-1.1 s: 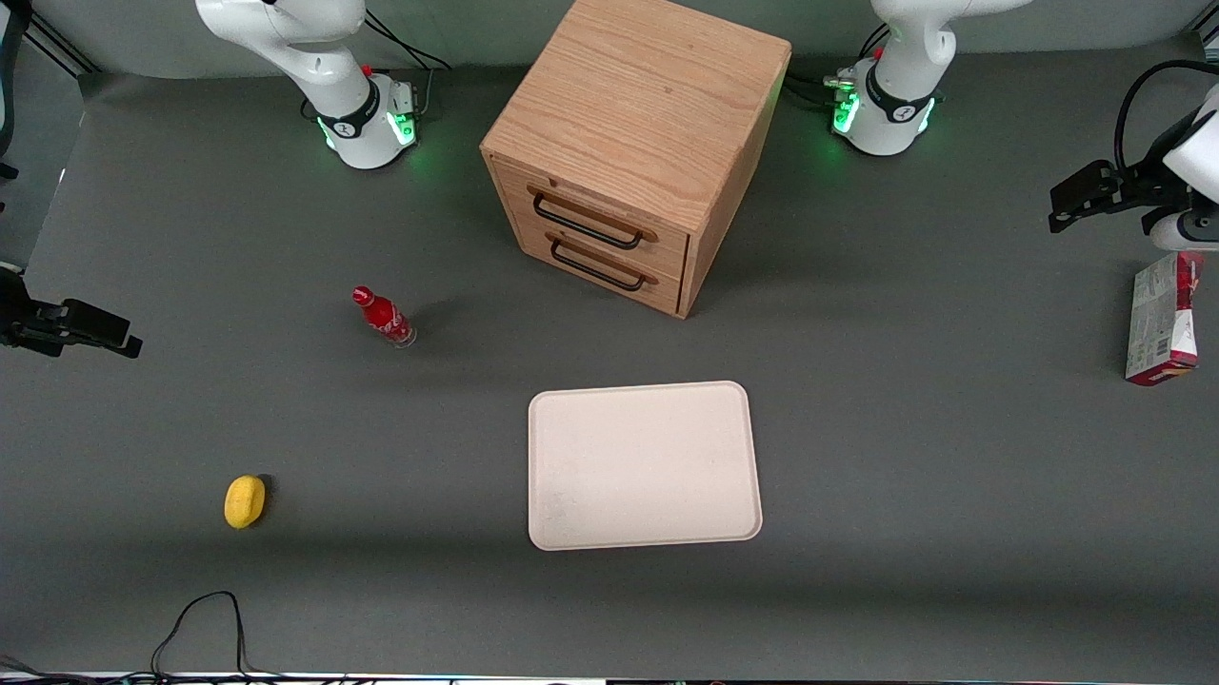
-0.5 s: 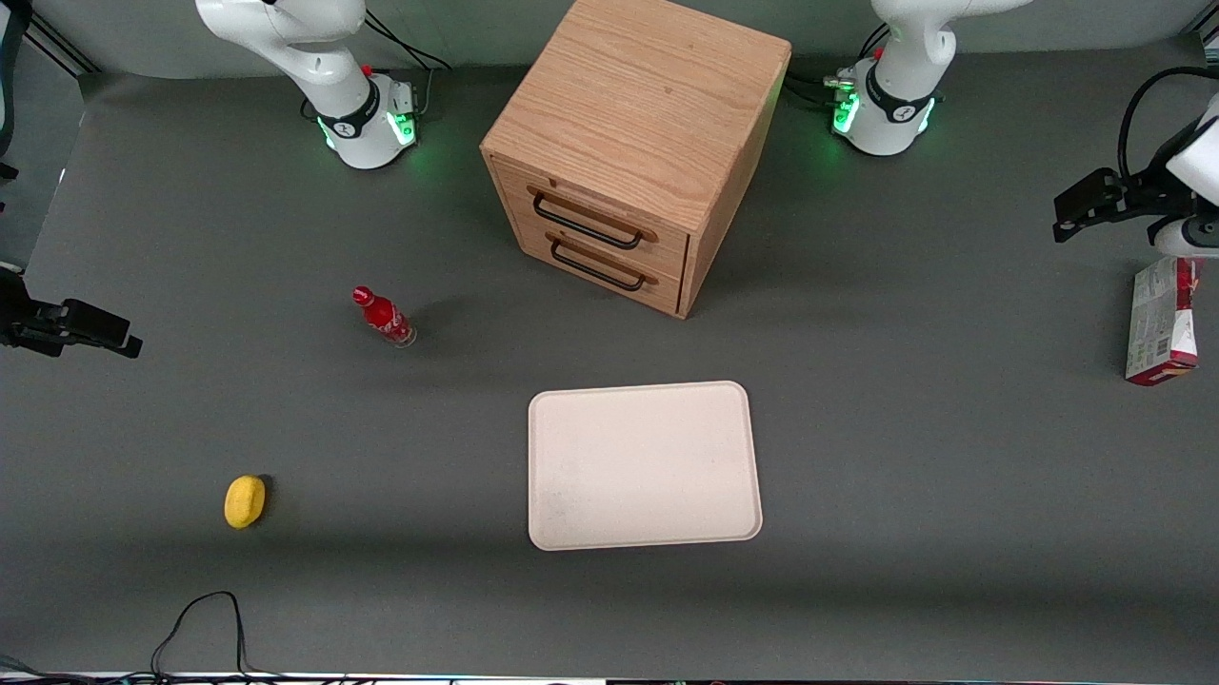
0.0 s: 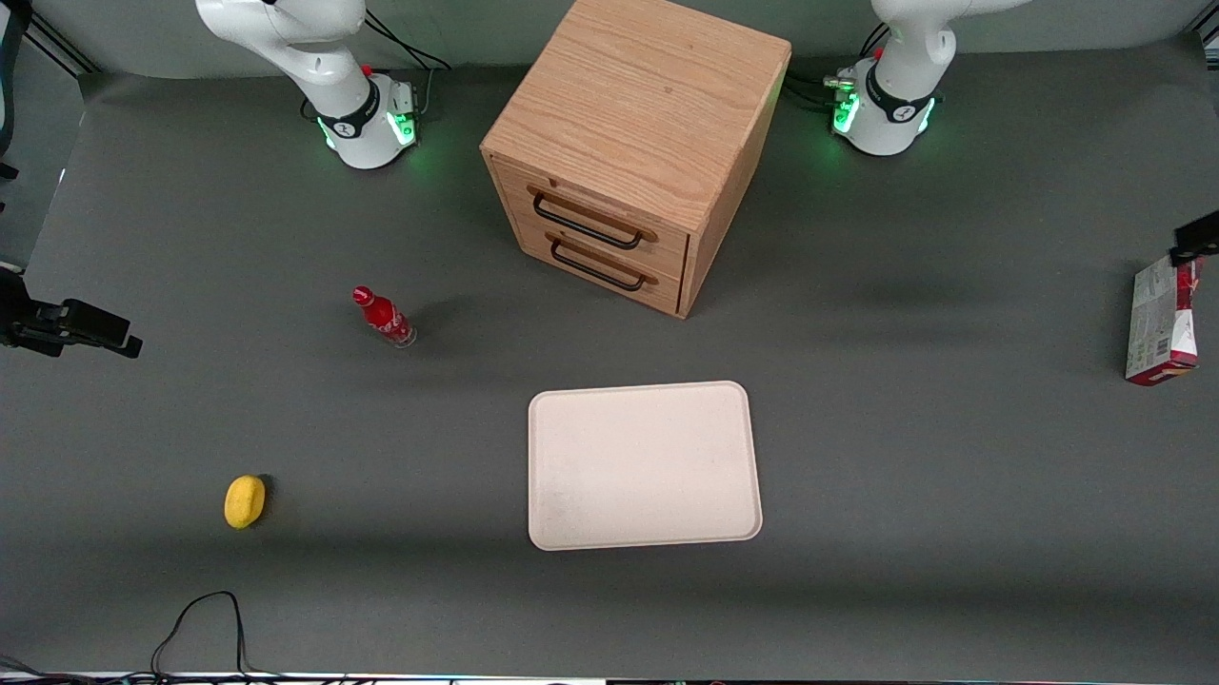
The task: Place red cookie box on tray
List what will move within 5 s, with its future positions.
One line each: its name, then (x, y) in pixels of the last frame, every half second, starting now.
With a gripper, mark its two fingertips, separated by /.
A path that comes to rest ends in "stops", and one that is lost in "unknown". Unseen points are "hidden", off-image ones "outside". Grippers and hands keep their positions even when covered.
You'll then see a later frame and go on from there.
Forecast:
red cookie box: (1162, 318) (1162, 318) (1162, 318) (1162, 318) (1161, 318) (1169, 328) (1208, 357) (1090, 383) (946, 407) (802, 432) (733, 451)
gripper: (1174, 259)/outside outside (1207, 289)/outside (1152, 297)/(1213, 311) (1152, 305)/(1182, 312) (1166, 317)/(1168, 317) outside (1182, 376)/(1184, 377) (1001, 411)/(1003, 411) (798, 424)/(800, 424) (730, 438)/(731, 438)

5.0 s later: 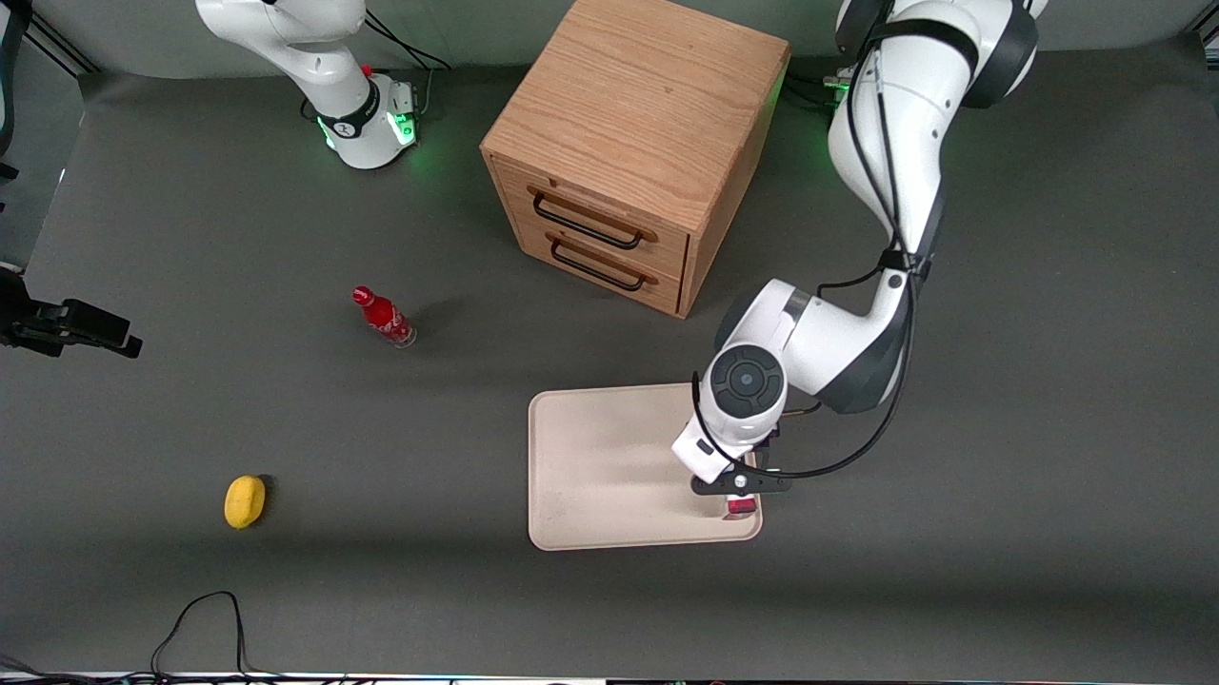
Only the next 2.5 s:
gripper: (730, 438)/(731, 438) (721, 449)/(729, 449) (754, 481)/(812, 472) (992, 421)/(1067, 406) (1096, 293)/(1174, 282) unknown

